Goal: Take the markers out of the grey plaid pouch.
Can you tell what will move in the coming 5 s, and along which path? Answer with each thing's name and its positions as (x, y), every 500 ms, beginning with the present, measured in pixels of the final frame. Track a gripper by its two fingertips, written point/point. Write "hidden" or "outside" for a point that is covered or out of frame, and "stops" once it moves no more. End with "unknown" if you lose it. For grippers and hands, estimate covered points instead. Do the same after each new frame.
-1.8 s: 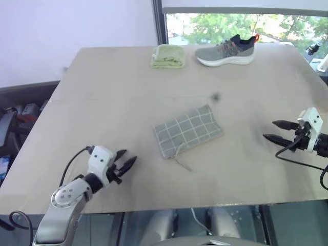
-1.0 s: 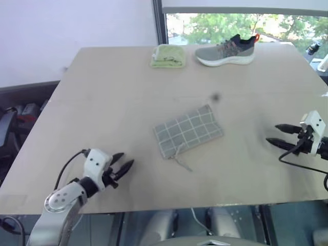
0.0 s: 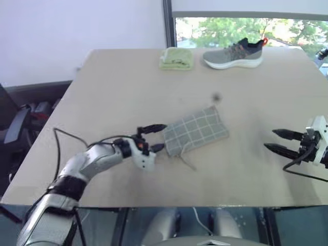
grey plaid pouch: (196, 131) (201, 128) (206, 125) (209, 124) (209, 123) (210, 122) (210, 122) (208, 120) (203, 122) stops
left gripper: (167, 126)/(165, 145) (175, 129)/(173, 141) (182, 132)/(182, 136) (186, 132)/(186, 134) (188, 132)/(188, 134) (192, 131)/(192, 136) (195, 132)/(195, 140) (196, 136)/(196, 144) (199, 128)/(196, 138) (197, 126)/(196, 128) (196, 126)/(195, 128)
right gripper: (272, 131)/(263, 144) (254, 130)/(247, 146) (237, 130)/(230, 148) (221, 125)/(218, 142) (214, 124)/(214, 134) (213, 125)/(213, 131) (212, 125)/(212, 129) (212, 124)/(212, 128) (210, 125)/(210, 128) (208, 120)/(206, 130) (205, 118)/(201, 138)

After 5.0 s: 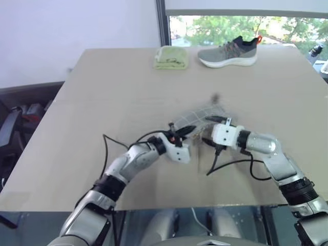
grey plaid pouch: (202, 120) (200, 120) (200, 120) (200, 120) (201, 120) (202, 120) (204, 121) (204, 120) (206, 118) (210, 119) (210, 120)
left gripper: (196, 126)/(195, 128) (191, 126)/(194, 140) (190, 126)/(190, 136) (190, 126)/(187, 133) (191, 126)/(189, 130) (192, 127)/(191, 129) (192, 127)/(191, 129) (192, 127)/(191, 129) (193, 127)/(192, 129) (198, 128)/(196, 130) (196, 128)/(195, 131)
right gripper: (205, 118)/(201, 138) (206, 126)/(206, 130) (205, 125)/(205, 129) (204, 125)/(204, 129) (211, 116)/(206, 133) (206, 120)/(203, 133) (203, 129)/(204, 133) (205, 131)/(206, 134) (230, 120)/(230, 123) (246, 119)/(246, 121) (264, 122)/(264, 125)

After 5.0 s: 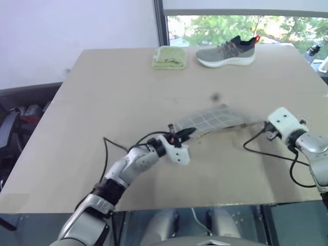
grey plaid pouch: (210, 120) (206, 120) (206, 119) (208, 119) (211, 120) (213, 120) (212, 119) (209, 112) (202, 108) (205, 111) (213, 116)
green highlighter marker: hidden hidden hidden hidden hidden hidden hidden (239, 137) (260, 132) hidden hidden
left gripper: (196, 128)/(195, 131) (195, 128)/(194, 130) (195, 126)/(193, 129) (199, 124)/(198, 127) (202, 124)/(200, 127) (201, 124)/(200, 128) (197, 125)/(197, 128) (192, 123)/(192, 126) (187, 121)/(188, 124) (189, 119)/(190, 122) (194, 121)/(195, 125)
right gripper: (264, 122)/(264, 125) (242, 120)/(239, 124) (230, 122)/(227, 125) (222, 123)/(220, 125) (215, 122)/(214, 125) (209, 122)/(209, 126) (211, 119)/(210, 123) (227, 125)/(225, 129) (256, 129)/(255, 133) (245, 117)/(243, 121) (219, 115)/(217, 119)

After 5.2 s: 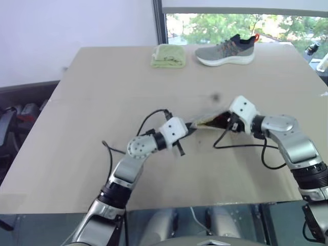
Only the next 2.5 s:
grey plaid pouch: (215, 118) (215, 123) (214, 118) (213, 113) (211, 110) (183, 100)
black marker with red cap: hidden hidden hidden hidden (229, 130) (262, 130)
left gripper: (195, 123)/(197, 128) (197, 127)/(200, 131) (197, 125)/(200, 130) (197, 124)/(199, 128) (189, 122)/(191, 126) (169, 110)/(170, 113)
right gripper: (213, 118)/(211, 123) (207, 122)/(207, 128) (211, 121)/(211, 126) (216, 120)/(215, 124) (230, 128)/(228, 132) (266, 129)/(264, 134)

